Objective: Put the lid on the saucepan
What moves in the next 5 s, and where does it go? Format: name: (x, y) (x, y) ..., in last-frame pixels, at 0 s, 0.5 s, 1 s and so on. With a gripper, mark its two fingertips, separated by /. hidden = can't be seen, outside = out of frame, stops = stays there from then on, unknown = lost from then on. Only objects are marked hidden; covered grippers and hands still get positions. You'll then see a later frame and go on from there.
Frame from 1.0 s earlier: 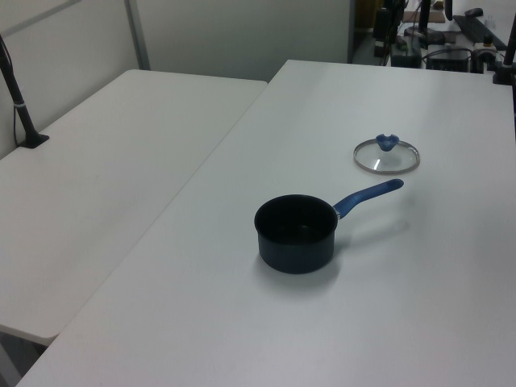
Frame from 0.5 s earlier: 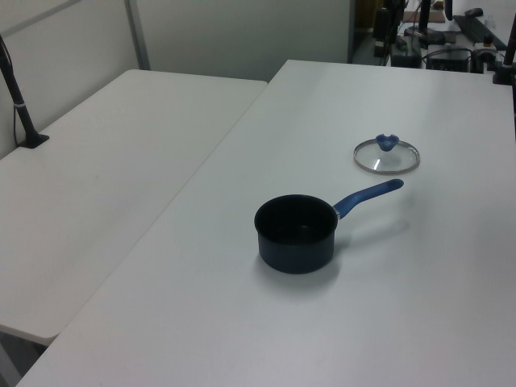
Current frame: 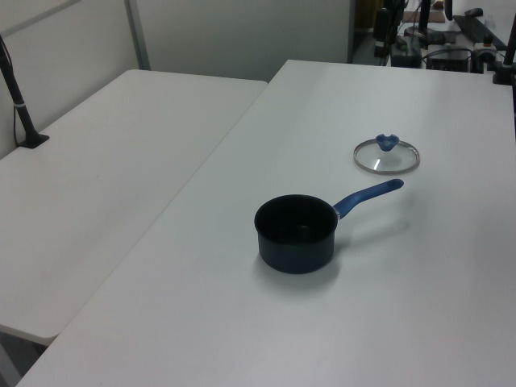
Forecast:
glass lid with blue knob: (387, 156) (387, 156) (387, 156) (387, 156) (386, 156) (379, 153) (354, 146) (320, 150) (299, 195) (299, 210) (300, 217)
gripper: (390, 45)/(380, 58) (399, 56)/(397, 73) (409, 99)/(396, 116) (393, 123)/(381, 140) (392, 135)/(382, 153) (386, 144)/(380, 156) (359, 123)/(350, 134) (330, 133)/(316, 145) (309, 178)/(295, 192) (309, 192)/(294, 207) (309, 200)/(295, 215)

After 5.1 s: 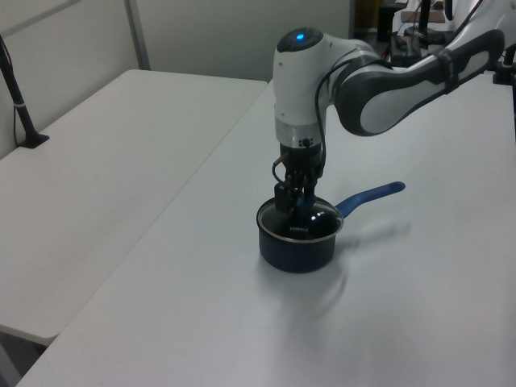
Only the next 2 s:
gripper: (308, 202)/(294, 217) (305, 205)/(290, 220) (306, 186)/(281, 208) (322, 136)/(294, 156) (385, 56)/(361, 73)

